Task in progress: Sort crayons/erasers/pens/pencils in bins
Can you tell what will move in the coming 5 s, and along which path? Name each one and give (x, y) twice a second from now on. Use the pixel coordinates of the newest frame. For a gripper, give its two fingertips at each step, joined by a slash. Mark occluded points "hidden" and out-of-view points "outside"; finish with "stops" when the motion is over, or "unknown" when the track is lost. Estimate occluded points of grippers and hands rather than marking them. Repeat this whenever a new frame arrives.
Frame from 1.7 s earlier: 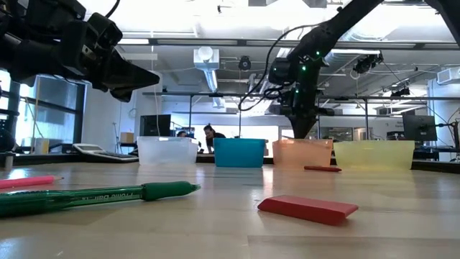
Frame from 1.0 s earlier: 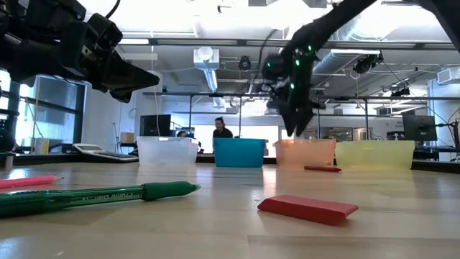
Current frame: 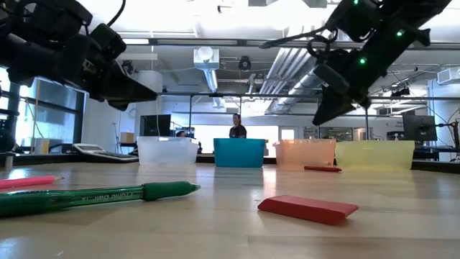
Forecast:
red crayon: (322, 169) (321, 169) (321, 169) (320, 166) (288, 115) (252, 110) hidden hidden hidden hidden hidden
robot's left gripper: (156, 97)/(156, 97) (157, 98)/(156, 98) (157, 99)/(156, 99) (155, 103)/(155, 103) (155, 103)/(155, 103) (155, 103)/(155, 103) (154, 105)/(154, 105) (154, 106)/(153, 106) (154, 105)/(154, 105) (151, 102)/(151, 101) (137, 89)/(137, 88)
robot's right gripper: (314, 124)/(314, 124) (325, 160)/(332, 159) (327, 175)/(331, 175) (329, 169)/(330, 169) (294, 118)/(294, 119) (247, 103)/(248, 104) (241, 147)/(242, 147) (241, 155)/(243, 154) (237, 132)/(237, 131) (248, 95)/(248, 95) (275, 97)/(275, 97)

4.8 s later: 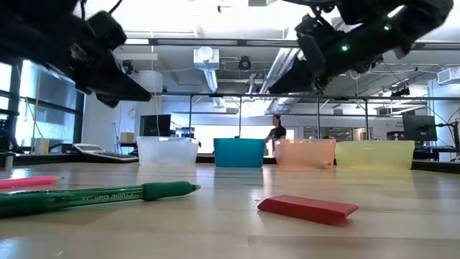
pink pencil: (27, 182) (27, 182) (27, 182) (24, 183) (21, 184) (14, 161) (41, 150) (92, 157) (91, 167) (88, 170) (88, 170)
robot's left gripper: (149, 97)/(149, 97) (93, 79)/(92, 78) outside outside outside outside outside (76, 124)/(76, 124) (91, 131)/(90, 130) (77, 118)/(77, 118) (72, 139)/(70, 139)
robot's right gripper: (269, 92)/(269, 92) (280, 91)/(280, 91) (281, 86)/(281, 86) (283, 85)/(283, 85) (283, 84)/(283, 84) (283, 85)/(283, 85) (283, 86)/(283, 86) (284, 89)/(284, 89) (285, 91)/(285, 91) stops

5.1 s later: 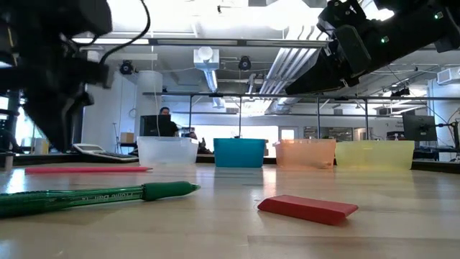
pink pencil: (88, 170) (88, 170) (99, 161) (128, 138) (157, 115) (201, 168) (201, 172) (201, 172) (211, 171) (233, 149) (271, 101)
robot's left gripper: (66, 148)/(63, 149) (54, 170)/(48, 171) (35, 175)/(35, 175) (52, 158)/(52, 158) (120, 122)/(120, 122) (138, 106)/(138, 106) (135, 100)/(135, 100) (121, 94)/(121, 94) (127, 103)/(127, 103) (139, 110)/(139, 110) (158, 99)/(158, 99)
robot's right gripper: (286, 93)/(286, 93) (286, 92)/(286, 92) (287, 93)/(287, 93) (288, 97)/(288, 97) (273, 106)/(273, 106) (241, 98)/(241, 99) (229, 147)/(230, 146) (235, 174)/(234, 171) (247, 177)/(247, 176) (263, 155)/(263, 155) (300, 98)/(300, 98)

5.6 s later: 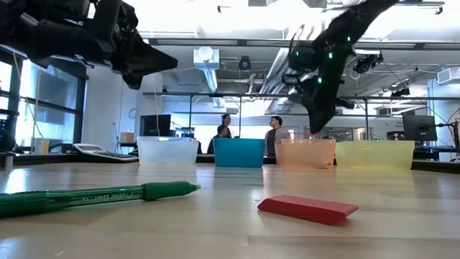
pink pencil: (306, 135) (309, 150) (309, 153) (309, 163) stops
red eraser: (308, 209) (308, 209) (308, 209) (308, 209) (308, 209) (308, 209) (308, 209) (308, 209) (308, 209) (277, 167) (247, 124)
robot's left gripper: (177, 64)/(177, 64) (177, 65)/(177, 65) (177, 66)/(177, 66) (176, 66)/(176, 66) (177, 57)/(177, 57) (154, 54)/(154, 54) (155, 56)/(155, 56) (155, 58)/(155, 58) (155, 61)/(155, 61) (155, 64)/(155, 64) (139, 73)/(137, 69)
robot's right gripper: (313, 133)/(314, 133) (316, 141)/(317, 141) (314, 141)/(315, 141) (309, 140)/(316, 141) (288, 92)/(288, 92) (256, 62)/(256, 62) (287, 77)/(287, 77) (332, 136)/(333, 139) (304, 213)/(324, 197) (310, 220)/(314, 215) (267, 120)/(269, 118)

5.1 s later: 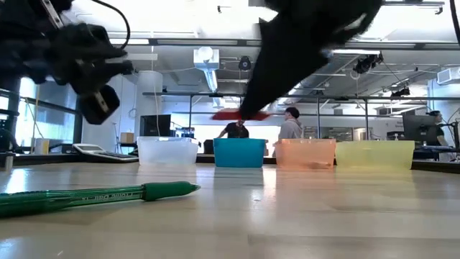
red eraser: (241, 115) (179, 83) (260, 44) (277, 95) (308, 110) (339, 125) (356, 148) hidden hidden hidden hidden
robot's left gripper: (130, 67)/(127, 58) (145, 73)/(139, 46) (163, 70)/(158, 55) (181, 68)/(181, 67) (191, 83)/(191, 83) (193, 90)/(193, 90) (193, 90)/(193, 90) (192, 94)/(192, 94) (190, 98)/(190, 98) (187, 96)/(187, 96) (177, 101)/(177, 100)
robot's right gripper: (247, 114)/(249, 112) (185, 82)/(188, 80) (263, 46)/(264, 43) (283, 92)/(283, 90) (311, 105)/(312, 104) (350, 123)/(353, 122) (352, 145)/(354, 144) (351, 149)/(356, 148) (348, 135)/(359, 133) (306, 113)/(306, 113) (295, 112)/(295, 112)

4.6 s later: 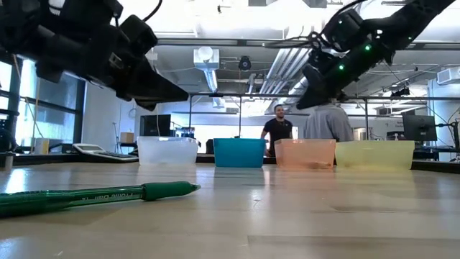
green pen: (93, 197) (93, 197) (93, 197) (93, 197) (97, 194) (101, 191) (104, 188) (124, 135) (180, 128) (212, 167) (218, 168)
robot's left gripper: (187, 98)/(187, 98) (171, 96)/(171, 95) (122, 105)/(105, 97) (101, 152)/(71, 149) (91, 186)/(59, 198) (78, 184)/(50, 197) (45, 196)/(35, 200) (84, 136)/(80, 137) (156, 104)/(156, 104) (194, 117)/(194, 117) (196, 113)/(196, 113)
robot's right gripper: (298, 109)/(299, 109) (295, 113)/(295, 113) (293, 110)/(293, 110) (293, 110)/(293, 110) (293, 110)/(293, 110) (293, 110)/(293, 110) (293, 110)/(293, 110) (292, 108)/(292, 108) (291, 106)/(291, 106) (290, 106)/(290, 106) (274, 93)/(274, 93)

